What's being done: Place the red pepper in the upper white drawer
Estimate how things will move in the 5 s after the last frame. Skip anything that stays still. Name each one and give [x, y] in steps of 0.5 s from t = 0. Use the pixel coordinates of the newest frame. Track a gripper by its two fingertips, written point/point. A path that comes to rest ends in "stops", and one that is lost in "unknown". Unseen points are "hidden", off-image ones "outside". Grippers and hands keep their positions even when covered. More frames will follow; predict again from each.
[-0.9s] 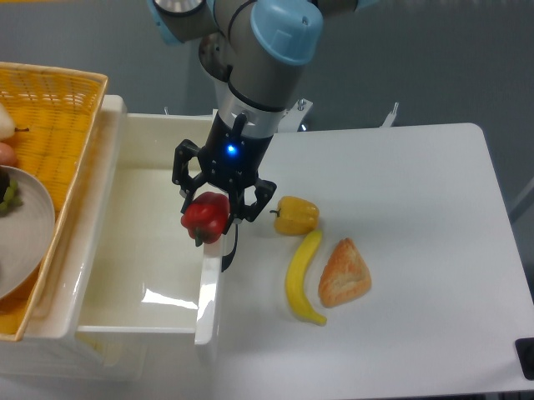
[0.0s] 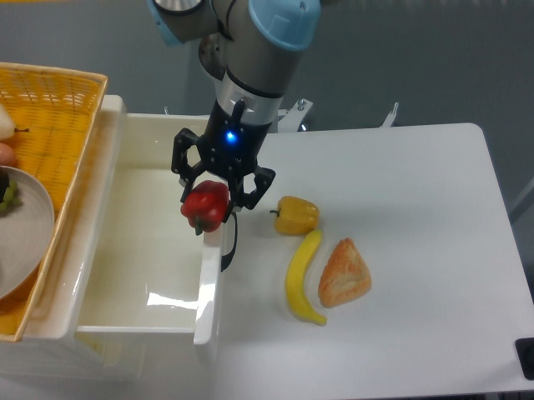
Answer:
red bell pepper: [205, 207] [190, 207] [172, 210] [162, 214] [161, 218] [159, 222] [156, 224] [153, 225] [152, 227] stops
gripper: [214, 215]/[191, 204] [207, 215]/[183, 203] [181, 220]/[159, 206] [166, 225]/[146, 210] [162, 233]/[142, 218] [169, 233]/[148, 217] [166, 233]/[146, 217] [164, 235]/[141, 217] [164, 237]/[140, 218] [163, 238]/[139, 219] [160, 240]/[137, 220]

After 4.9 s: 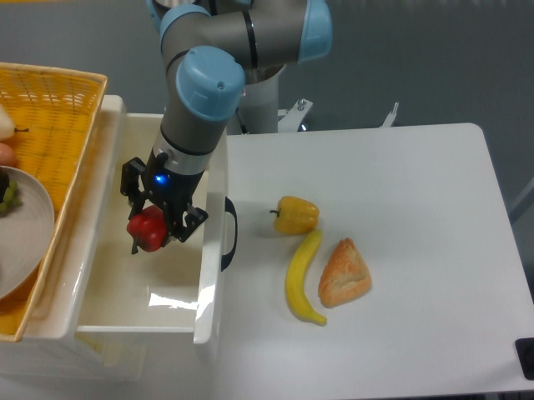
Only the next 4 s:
red bell pepper: [149, 229] [148, 229] [147, 229] [149, 235] [152, 247] [155, 258] stops
gripper: [160, 239]/[137, 220] [161, 240]/[136, 220] [161, 240]/[135, 219] [163, 242]/[131, 215] [163, 241]/[130, 213] [166, 240]/[133, 213] [189, 240]/[152, 213] [238, 234]/[191, 206] [304, 229]/[249, 206]

